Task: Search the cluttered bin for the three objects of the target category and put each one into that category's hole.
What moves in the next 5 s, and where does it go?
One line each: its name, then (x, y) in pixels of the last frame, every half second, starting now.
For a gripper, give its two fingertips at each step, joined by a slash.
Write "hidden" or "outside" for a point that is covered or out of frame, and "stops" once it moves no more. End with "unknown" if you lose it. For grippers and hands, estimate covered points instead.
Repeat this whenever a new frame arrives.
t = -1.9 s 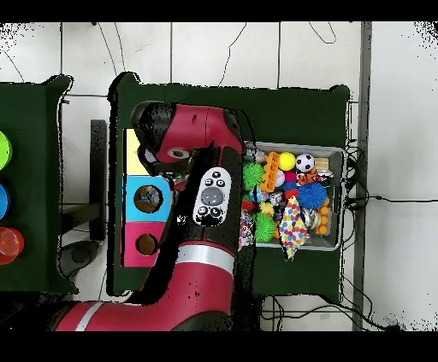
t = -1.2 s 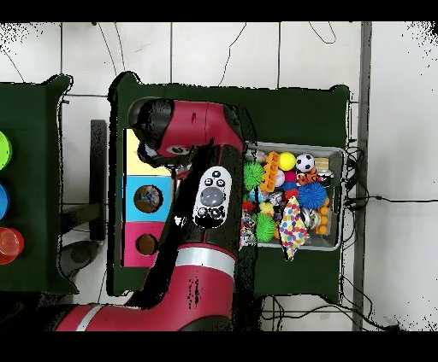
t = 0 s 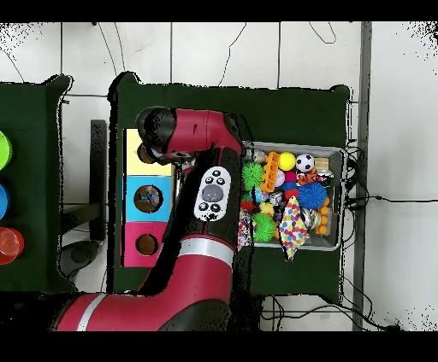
gripper: (193, 157)/(198, 169) (195, 167)/(199, 178) (195, 168)/(199, 179) (196, 168)/(200, 179) (195, 167)/(199, 178) (194, 172)/(196, 183) (194, 175)/(196, 186) (195, 184)/(196, 194) (195, 195)/(196, 204) (196, 193)/(197, 203) (200, 191)/(201, 196)

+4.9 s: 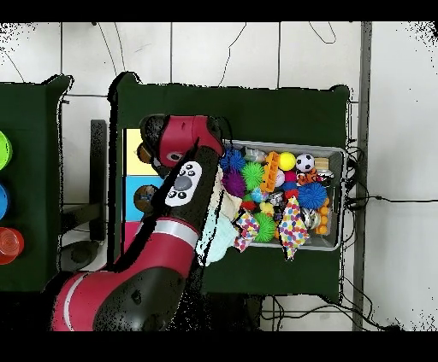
gripper: (199, 190)/(201, 198) (200, 191)/(201, 195) (200, 191)/(201, 195) (198, 198)/(199, 203) (177, 215)/(176, 219) (170, 197)/(170, 202) (187, 161)/(187, 161) (189, 166)/(189, 166) (188, 172)/(188, 172) (188, 172)/(188, 172) (189, 165)/(192, 178)

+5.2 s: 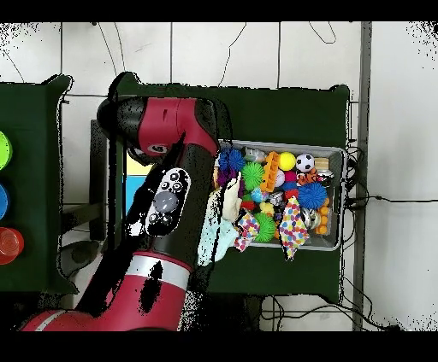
gripper: (190, 165)/(193, 177) (194, 163)/(197, 176) (201, 161)/(204, 173) (204, 162)/(208, 174) (205, 163)/(209, 174) (203, 169)/(207, 181) (202, 174)/(205, 185) stops

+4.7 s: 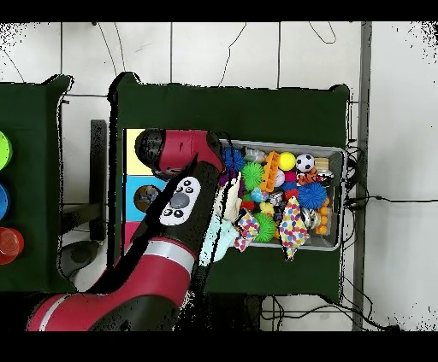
gripper: (202, 174)/(205, 186) (201, 177)/(204, 188) (200, 179)/(204, 190) (201, 180)/(204, 192) (201, 180)/(204, 192) (203, 186)/(203, 186) (202, 185)/(202, 185) (199, 192)/(199, 192) (191, 207)/(191, 207) (187, 203)/(187, 203) (189, 180)/(192, 192)

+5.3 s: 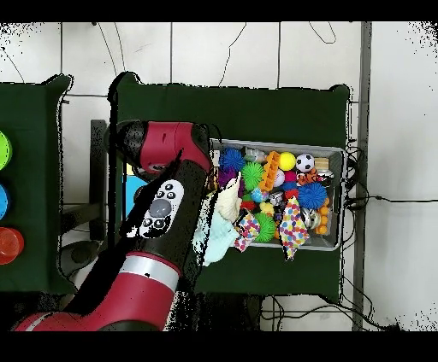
gripper: (190, 180)/(193, 192) (190, 182)/(193, 194) (193, 179)/(196, 191) (195, 174)/(198, 186) (200, 168)/(204, 179) (200, 167)/(203, 178) (201, 182)/(203, 194) (211, 190)/(213, 202) (213, 192)/(214, 203) (210, 177)/(211, 189) (205, 173)/(206, 185)

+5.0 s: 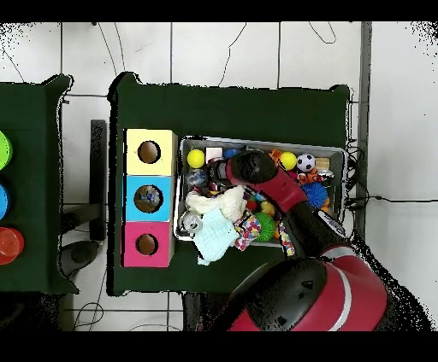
crumpled plastic bottle with blue label: (198, 178) (196, 181) (195, 182) (190, 180) (184, 178) (179, 178) (179, 185) (180, 187) (163, 191) (142, 197) (130, 201)
gripper: (205, 173)/(206, 186) (199, 177)/(201, 189) (197, 177)/(199, 189) (188, 174)/(189, 186) (178, 173)/(179, 186) (174, 171)/(176, 185) (173, 178)/(176, 193) (173, 181)/(177, 196) (164, 186)/(168, 200) (132, 191)/(137, 205) (130, 196)/(135, 209)

